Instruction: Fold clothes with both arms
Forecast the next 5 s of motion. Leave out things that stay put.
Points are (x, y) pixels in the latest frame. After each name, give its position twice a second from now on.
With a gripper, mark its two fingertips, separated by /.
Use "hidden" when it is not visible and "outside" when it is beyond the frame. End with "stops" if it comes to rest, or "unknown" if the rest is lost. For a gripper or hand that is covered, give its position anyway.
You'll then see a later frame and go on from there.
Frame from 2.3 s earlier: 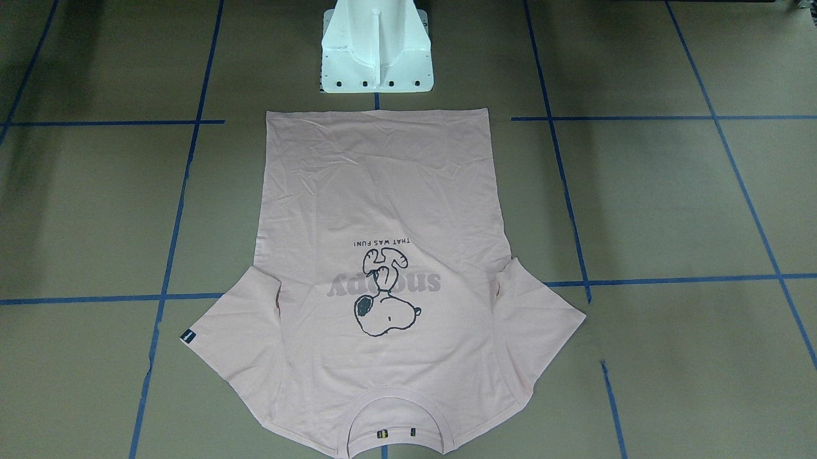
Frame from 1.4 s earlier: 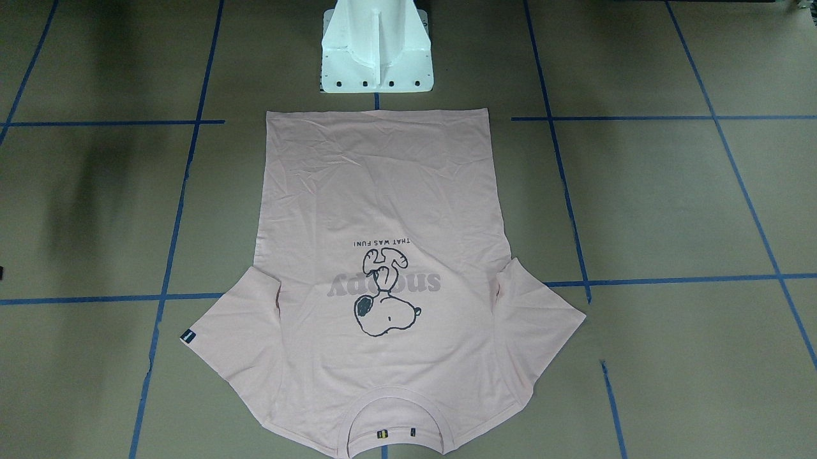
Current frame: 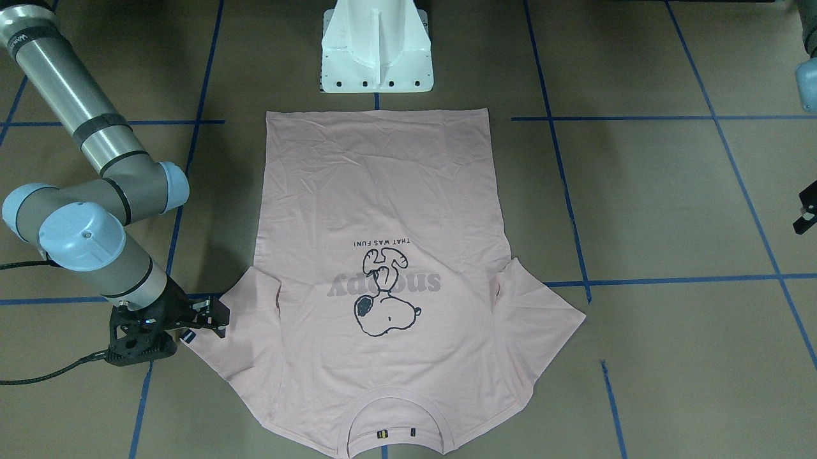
robot's left gripper: outside/(801, 232) outside/(801, 232) outside/(801, 232) outside/(801, 232) outside/(801, 231) outside/(801, 231) outside/(801, 231) outside/(801, 230) outside/(801, 230) outside/(802, 232) outside/(770, 248)
robot's right gripper: (222, 339)/(173, 349) (224, 336)/(177, 346) (210, 342)/(164, 351) (211, 342)/(171, 349) (208, 342)/(178, 347) (199, 344)/(196, 345) (219, 334)/(218, 334) (284, 326)/(283, 326) (336, 345)/(335, 345) (348, 340)/(344, 341) (364, 319)/(329, 327)

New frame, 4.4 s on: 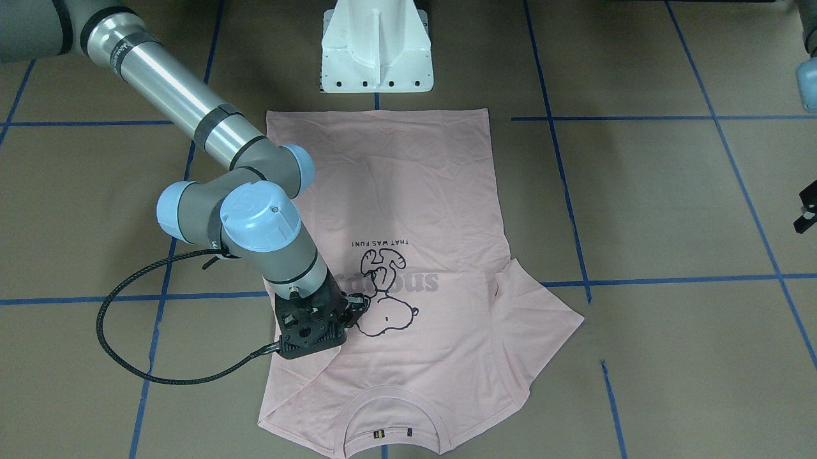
robot's left gripper: outside/(802, 231) outside/(792, 241) (727, 281)/(673, 278) (633, 314)/(587, 319) (600, 312)/(557, 316) (595, 315)/(555, 318) (586, 320)/(559, 322) (569, 321)/(568, 321) (521, 312)/(520, 312) (449, 324)/(448, 324) (442, 320)/(423, 324)
robot's right gripper: (345, 342)/(343, 342) (362, 328)/(334, 336) (348, 293)/(295, 296) (297, 284)/(243, 282) stops

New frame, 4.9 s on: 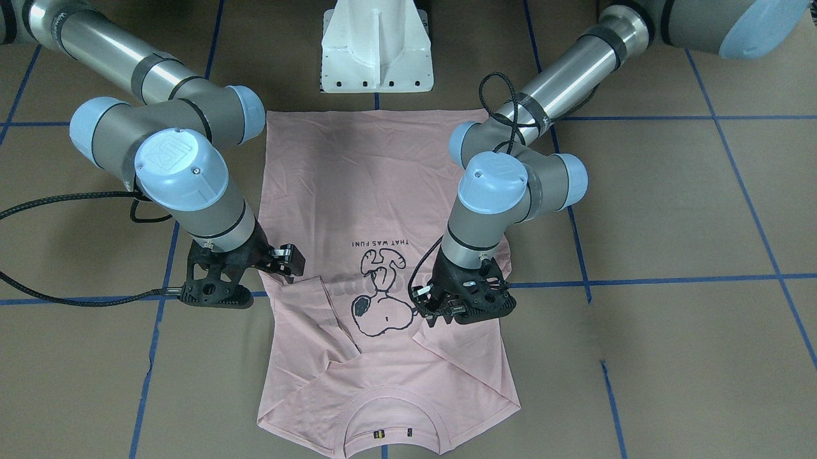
robot's left gripper: (443, 322)/(429, 325) (447, 287)/(402, 290) (502, 218)/(458, 216) (519, 195)/(474, 191) (518, 192)/(473, 188) (516, 191)/(471, 187) (517, 192)/(472, 188) (517, 192)/(472, 188) (520, 179)/(479, 182) (483, 130)/(449, 139) (480, 112)/(449, 124)
robot's right gripper: (292, 281)/(239, 278) (296, 269)/(246, 268) (292, 193)/(250, 191) (297, 134)/(257, 129) (297, 127)/(258, 121) (295, 126)/(259, 121) (285, 125)/(274, 123) (290, 120)/(289, 120) (313, 115)/(312, 115) stops

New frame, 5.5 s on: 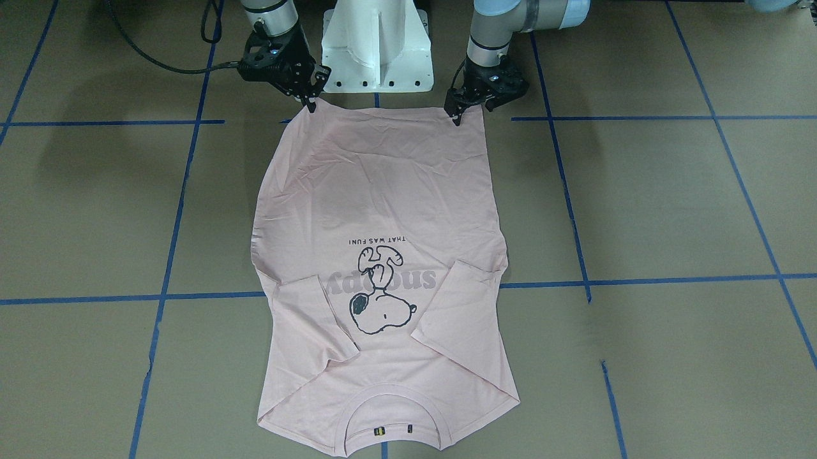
pink Snoopy T-shirt: (382, 280) (382, 280) (382, 280) (382, 279) (390, 247) (395, 221) (398, 236) (402, 251) (405, 263) (406, 267) (406, 269)
robot's left gripper: (487, 112)/(456, 125) (489, 114)/(463, 126) (479, 117)/(468, 122) (471, 109)/(471, 109) (474, 60)/(473, 60) (472, 22)/(471, 22) (482, 33)/(481, 33) (502, 110)/(501, 111) (531, 211)/(530, 211) (555, 268)/(554, 268) (560, 288)/(559, 289)
robot's right gripper: (314, 112)/(313, 112) (313, 113)/(312, 113) (312, 113)/(311, 113) (310, 113)/(309, 113) (292, 100)/(291, 100) (277, 49)/(276, 49) (288, 83)/(287, 83) (281, 169)/(280, 169) (302, 258)/(301, 258) (297, 316)/(296, 316) (297, 340)/(296, 340)

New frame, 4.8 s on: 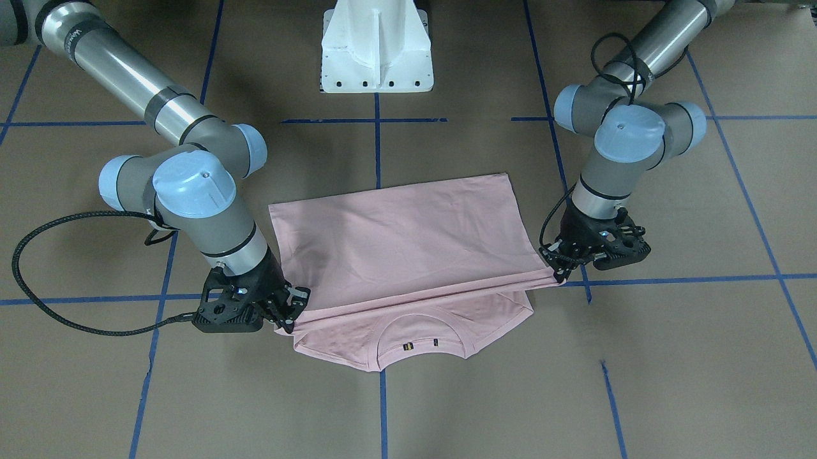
pink Snoopy T-shirt: (406, 269) (406, 269) (406, 270) (406, 270) (407, 270) (407, 270) (407, 270) (407, 270) (399, 267) (391, 263) (368, 241)
robot's left gripper: (559, 280)/(559, 281) (559, 295)/(559, 295) (556, 299)/(555, 299) (561, 296)/(546, 300) (565, 277)/(522, 285) (557, 259)/(513, 266) (554, 249)/(510, 256) (554, 248)/(510, 256) stops
robot's right gripper: (292, 332)/(290, 332) (300, 344)/(299, 344) (304, 343)/(302, 343) (319, 337)/(289, 339) (315, 289)/(266, 292) (307, 224)/(264, 219) (301, 214)/(259, 209) (295, 215)/(264, 211) (278, 218)/(275, 217) (269, 210)/(269, 210) (232, 146)/(232, 146)

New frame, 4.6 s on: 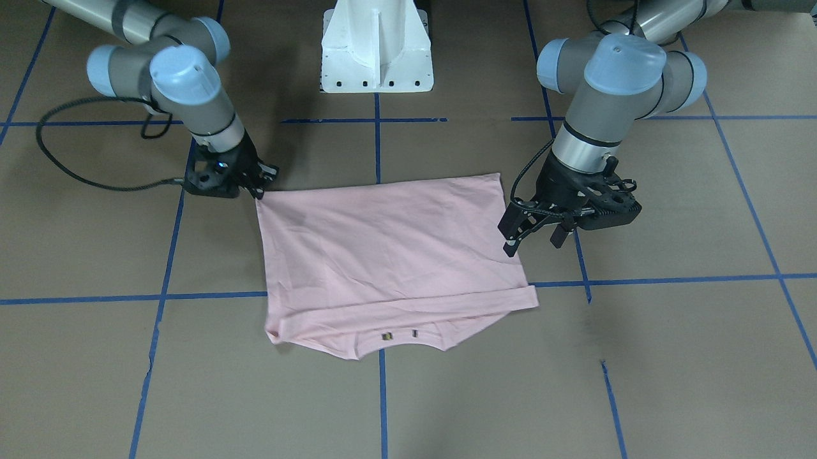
pink Snoopy T-shirt: (388, 261) (359, 233) (330, 204) (309, 184) (309, 184) (309, 184) (309, 184) (318, 194) (332, 211) (349, 233) (365, 254)
robot's left gripper: (553, 248)/(509, 255) (544, 243)/(499, 250) (522, 227)/(479, 232) (458, 152)/(422, 164) (440, 137)/(410, 150) (443, 147)/(417, 159) (440, 157)/(427, 163) (442, 174)/(441, 174) (468, 242)/(467, 242) (467, 333)/(466, 333) (451, 370)/(449, 371)
robot's right gripper: (260, 197)/(259, 197) (228, 122)/(227, 122) (242, 77)/(232, 77) (268, 95)/(233, 94) (273, 106)/(234, 105) (274, 107)/(234, 106) (275, 107)/(235, 106) (275, 108)/(236, 107) (274, 109)/(234, 108) (272, 113)/(232, 112) (276, 125)/(236, 122)

